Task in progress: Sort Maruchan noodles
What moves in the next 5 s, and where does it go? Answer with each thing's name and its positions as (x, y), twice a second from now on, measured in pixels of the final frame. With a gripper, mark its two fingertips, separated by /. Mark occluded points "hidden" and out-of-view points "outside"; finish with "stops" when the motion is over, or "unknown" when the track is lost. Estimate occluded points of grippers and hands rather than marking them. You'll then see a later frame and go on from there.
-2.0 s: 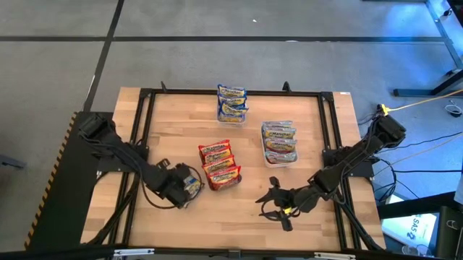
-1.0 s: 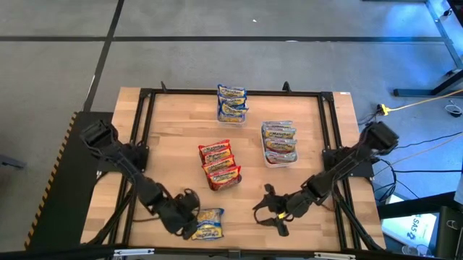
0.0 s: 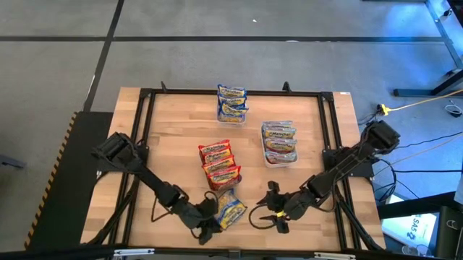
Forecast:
blue Maruchan noodle packet: (229, 210) (229, 211) (231, 213) (235, 216) (237, 217) (238, 217) (237, 218) (235, 218) (232, 218) (233, 181) (234, 135)
robot's left gripper: (222, 226)/(223, 230) (207, 205)/(208, 208) (217, 225)/(218, 229) (224, 226)/(224, 230) (223, 216)/(223, 221) (226, 216)/(226, 221) (228, 217)/(229, 221) (229, 218)/(230, 222) (225, 223)/(226, 228) (213, 222)/(213, 227) (204, 191)/(204, 195)
robot's right gripper: (259, 219)/(258, 206) (246, 223)/(244, 211) (251, 208)/(250, 197) (264, 217)/(265, 207) (251, 218)/(257, 210) (242, 219)/(249, 211) (235, 221)/(240, 210) (235, 229)/(237, 215) (235, 223)/(235, 216) (234, 208)/(234, 203) (237, 141)/(238, 136)

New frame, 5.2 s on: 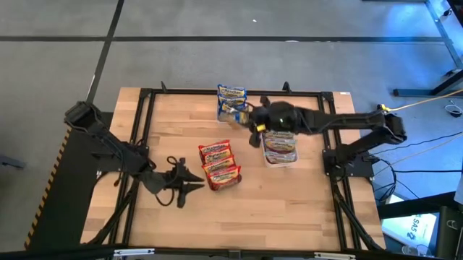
blue Maruchan noodle packet: (234, 116) (229, 103) (229, 107) (232, 110) stops
robot's left gripper: (204, 182)/(204, 186) (208, 171)/(209, 175) (208, 168)/(209, 172) (208, 168)/(209, 172) (208, 168)/(209, 172) (208, 168)/(209, 172) (208, 169)/(209, 173) (208, 168)/(209, 172) (209, 166)/(210, 170) (216, 154)/(216, 154) (204, 134)/(204, 134)
robot's right gripper: (238, 123)/(239, 118) (235, 101)/(236, 97) (233, 112)/(233, 108) (236, 119)/(236, 115) (235, 120)/(235, 116) (232, 123)/(232, 117) (232, 121)/(232, 113) (227, 119)/(227, 117) (234, 116)/(234, 116) (262, 134)/(262, 134) (280, 134)/(280, 134)

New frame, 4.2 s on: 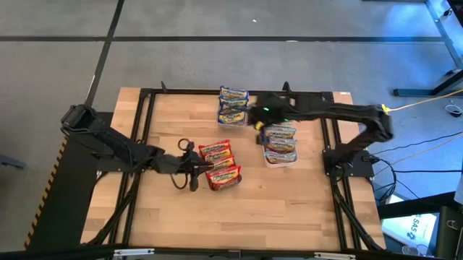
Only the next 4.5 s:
robot's left gripper: (213, 165)/(214, 168) (212, 142)/(212, 143) (199, 134)/(199, 135) (190, 139)/(190, 139) (183, 139)/(183, 140) (183, 140)/(183, 140) stops
robot's right gripper: (247, 124)/(247, 124) (271, 134)/(271, 134) (286, 131)/(286, 130) (292, 133)/(292, 133) (290, 136)/(290, 136) stops

